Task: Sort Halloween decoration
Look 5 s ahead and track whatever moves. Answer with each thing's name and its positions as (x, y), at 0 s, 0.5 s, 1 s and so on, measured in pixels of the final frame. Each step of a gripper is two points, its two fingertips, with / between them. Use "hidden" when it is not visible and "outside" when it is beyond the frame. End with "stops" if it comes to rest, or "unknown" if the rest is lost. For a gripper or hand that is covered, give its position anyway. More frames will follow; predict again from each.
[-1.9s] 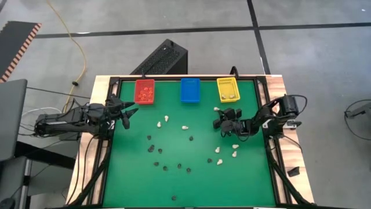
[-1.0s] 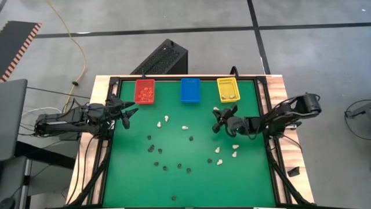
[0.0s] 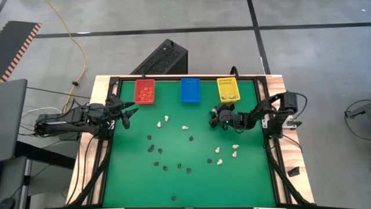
white ghost figurine: (214, 110) (214, 110) (215, 108) (222, 99) (226, 92) (223, 88) stops
robot's right gripper: (209, 112)/(215, 107) (210, 112)/(213, 110) (208, 110)/(210, 108) (220, 95)/(223, 93) (223, 92)/(230, 90) (214, 97)/(220, 91) (209, 137)/(211, 128) (213, 147)/(217, 139) (213, 150)/(217, 143) (214, 149)/(217, 143) (215, 147)/(216, 145)

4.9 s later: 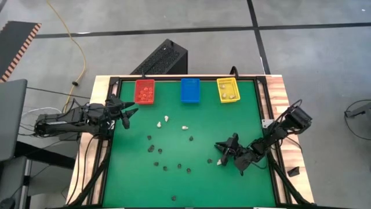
white ghost figurine: (219, 146) (217, 143) (217, 142) (217, 142) (216, 141) (216, 140) (217, 130) (223, 108) (228, 92) (229, 92) (231, 89)
robot's right gripper: (215, 147)/(216, 145) (213, 142)/(214, 140) (214, 133)/(214, 132) (213, 144)/(217, 137) (213, 146)/(217, 139) (214, 143)/(215, 141) (213, 134)/(214, 133) (220, 105)/(222, 104) (227, 92)/(230, 90) (221, 93)/(227, 90) (226, 128)/(231, 123)

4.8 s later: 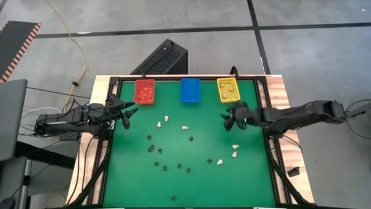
white ghost figurine: (235, 146) (235, 146) (235, 146) (235, 146) hidden hidden hidden (231, 135) (230, 134) (230, 131) (229, 128)
robot's right gripper: (220, 115)/(225, 110) (230, 139)/(234, 135) (228, 147)/(232, 143) (228, 148)/(233, 144) (230, 147)/(232, 145) (228, 137)/(230, 136) (227, 121)/(227, 121) (226, 136)/(232, 131) (227, 137)/(234, 133) (227, 137)/(232, 136) (229, 136)/(230, 136)

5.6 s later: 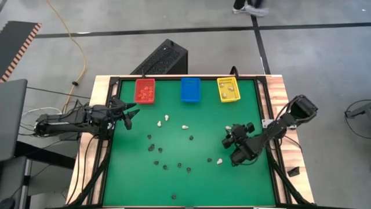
white ghost figurine: (228, 128) (228, 128) (228, 127) (227, 128) (228, 116) (227, 96) hidden hidden hidden hidden (231, 94)
robot's right gripper: (225, 129)/(233, 125) (225, 128)/(232, 125) (223, 130)/(230, 126) (224, 129)/(226, 128) (224, 116)/(227, 115) (225, 95)/(228, 94) (225, 91)/(229, 90) (217, 90)/(223, 88) (217, 138)/(219, 133) (226, 156)/(229, 150) (226, 156)/(230, 151)

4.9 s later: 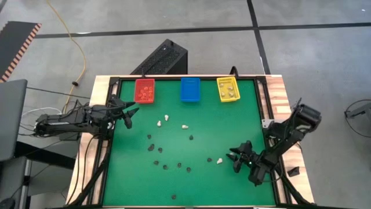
white ghost figurine: (233, 154) (232, 154) (232, 154) (228, 152) (226, 134) (223, 117) hidden hidden hidden hidden hidden
robot's right gripper: (226, 156)/(230, 151) (225, 157)/(229, 152) (226, 155)/(228, 153) (224, 149)/(226, 147) (222, 132)/(225, 130) (220, 114)/(223, 113) (211, 101)/(214, 100) (216, 82)/(219, 80) (220, 81)/(223, 79) (220, 85)/(224, 84) (218, 82)/(223, 80)

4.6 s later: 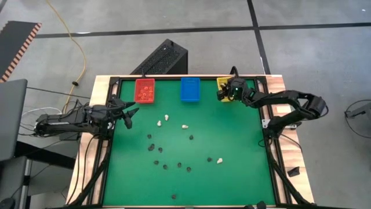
white ghost figurine: (220, 161) (220, 161) (220, 161) (220, 161) (220, 161) (220, 160) (218, 153) (215, 143) (215, 129) (219, 109) (223, 93)
robot's right gripper: (220, 85)/(224, 84) (215, 79)/(221, 77) (217, 129)/(217, 123) (221, 153)/(221, 145) (218, 165)/(219, 157) (217, 163)/(218, 156) (217, 160)/(218, 156) (213, 147)/(214, 144) (208, 129)/(210, 126) (213, 104)/(216, 102) (219, 91)/(222, 90)

